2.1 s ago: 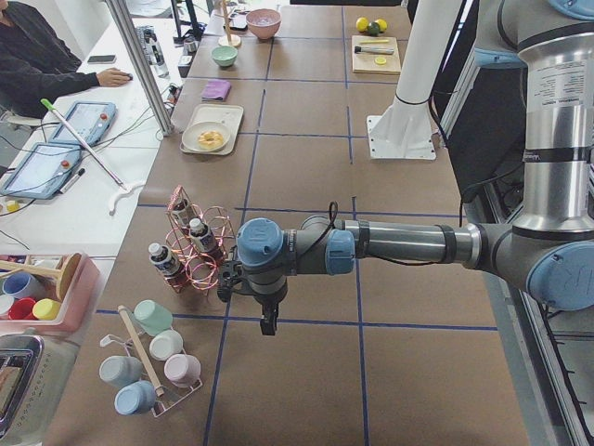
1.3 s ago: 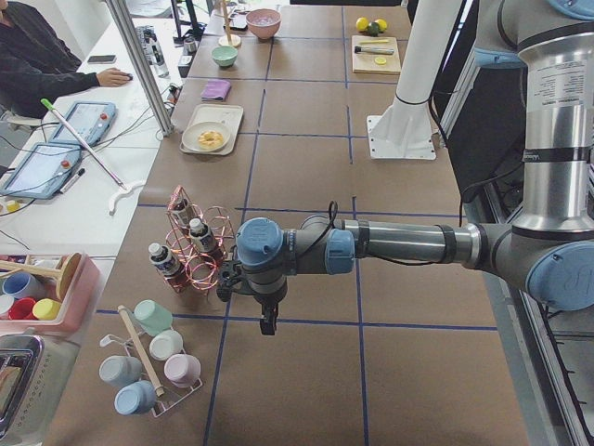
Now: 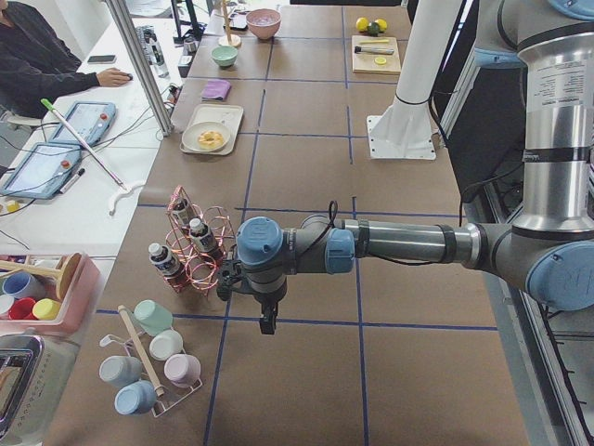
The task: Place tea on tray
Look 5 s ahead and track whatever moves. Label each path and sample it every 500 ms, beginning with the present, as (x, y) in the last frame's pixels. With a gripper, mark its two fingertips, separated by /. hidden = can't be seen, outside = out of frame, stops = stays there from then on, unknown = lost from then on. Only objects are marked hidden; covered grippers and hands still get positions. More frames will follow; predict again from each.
robot's left gripper: (272, 327)/(277, 293) (271, 327)/(276, 292) (270, 324)/(275, 290) (253, 297)/(262, 265) (246, 247)/(256, 219) (228, 230)/(236, 204) (200, 231)/(210, 207) (199, 231)/(208, 208) (201, 232)/(209, 211) (200, 233)/(208, 212) (196, 233)/(204, 213)

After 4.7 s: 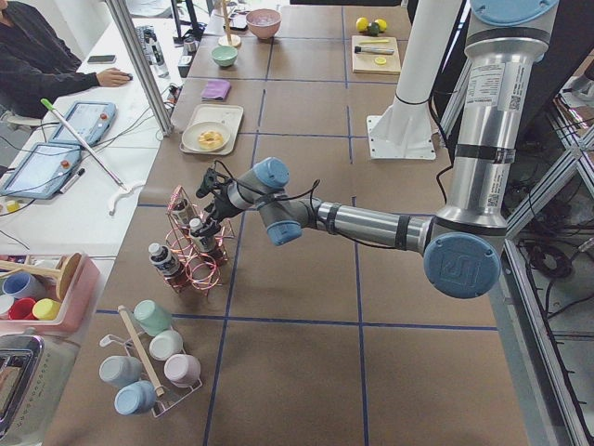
tea bottle with white cap: (207, 242) (207, 242) (207, 242) (207, 242) (207, 242) (206, 239) (204, 236) (203, 233) (201, 231) (209, 226) (228, 218)
robot's left gripper: (199, 233)/(207, 212) (195, 234)/(202, 214) (190, 236)/(197, 217) (189, 234)/(196, 216) (189, 233)/(195, 217) (188, 229)/(191, 221) (181, 226)/(184, 217) (182, 218)/(186, 209) (181, 216)/(184, 206) (181, 210)/(184, 200) (205, 204)/(207, 194)

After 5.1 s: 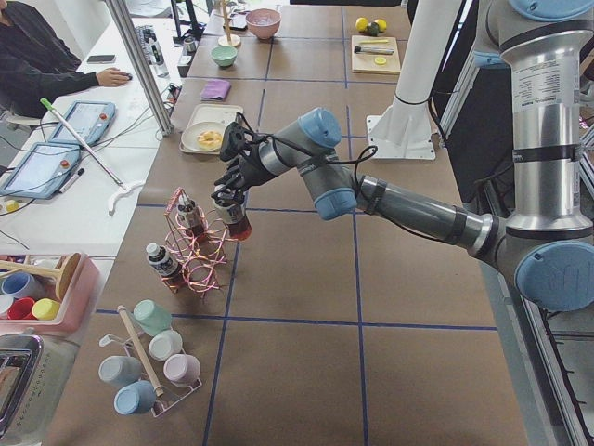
tea bottle with white cap: (233, 216) (246, 200) (266, 167) (277, 140) (282, 119) (276, 114) (274, 116) (275, 117) (279, 117) stops
robot's left gripper: (212, 200)/(214, 189) (232, 182)/(234, 172) (251, 149)/(252, 140) (268, 112)/(269, 105) (273, 99)/(273, 94) (265, 94)/(265, 89) (264, 97)/(264, 92) (268, 99)/(267, 94) (271, 100)/(271, 95) (272, 100)/(272, 91) (275, 95)/(275, 80)

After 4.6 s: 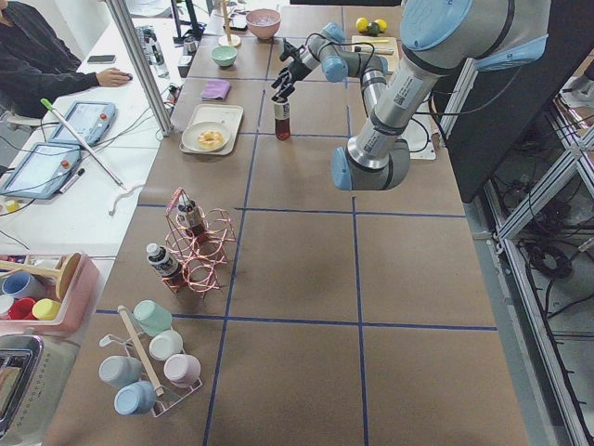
robot's left gripper: (273, 101)/(273, 90) (275, 94)/(275, 79) (273, 94)/(275, 79) (266, 121)/(270, 106) (268, 155)/(272, 139) (268, 197)/(275, 179) (271, 231)/(278, 210) (272, 257)/(280, 232) (271, 263)/(279, 237) stops
robot's right gripper: outside outside outside (276, 2)/outside (273, 17)/(274, 12) (273, 38)/(275, 32) (283, 61)/(286, 52) (285, 87)/(289, 75) (282, 96)/(285, 83) (277, 104)/(280, 91) (276, 105)/(279, 94)

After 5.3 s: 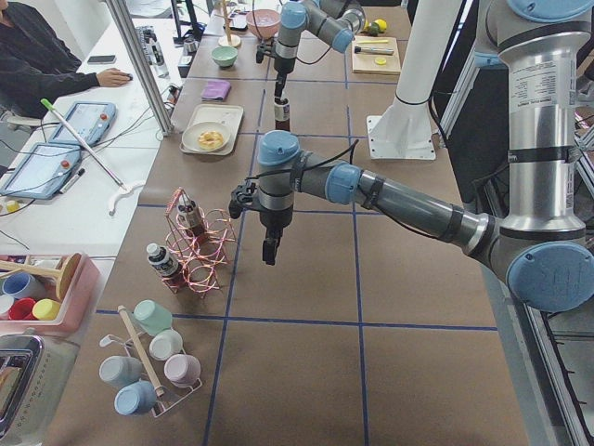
tea bottle with white cap: (282, 118) (282, 118) (280, 116) (275, 110) (269, 103) (244, 94) (220, 86) (217, 89) (214, 93) stops
robot's right gripper: (277, 104)/(280, 93) (279, 103)/(281, 93) (279, 103)/(281, 94) (280, 101)/(281, 96) (268, 85)/(269, 80) (238, 64)/(240, 60) (216, 67)/(218, 63) (211, 73)/(214, 68) (209, 76)/(211, 72) stops

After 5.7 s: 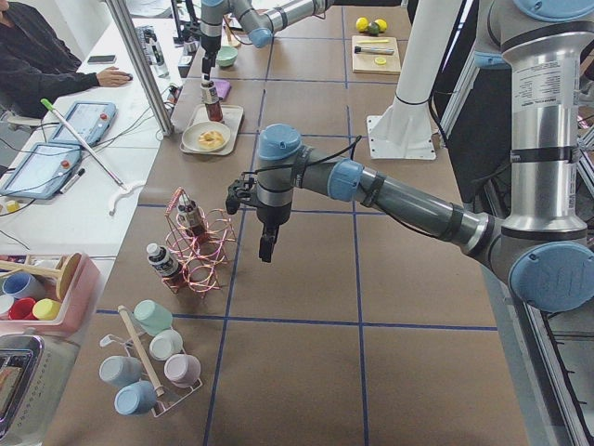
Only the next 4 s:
robot's left gripper: (267, 261)/(274, 234) (267, 261)/(274, 234) (269, 263)/(276, 236) (273, 296)/(279, 265) (282, 339)/(287, 303) stops
robot's right gripper: (208, 80)/(213, 68) (219, 61)/(223, 51) (254, 32)/(254, 22) (279, 7)/outside outside outside outside outside outside

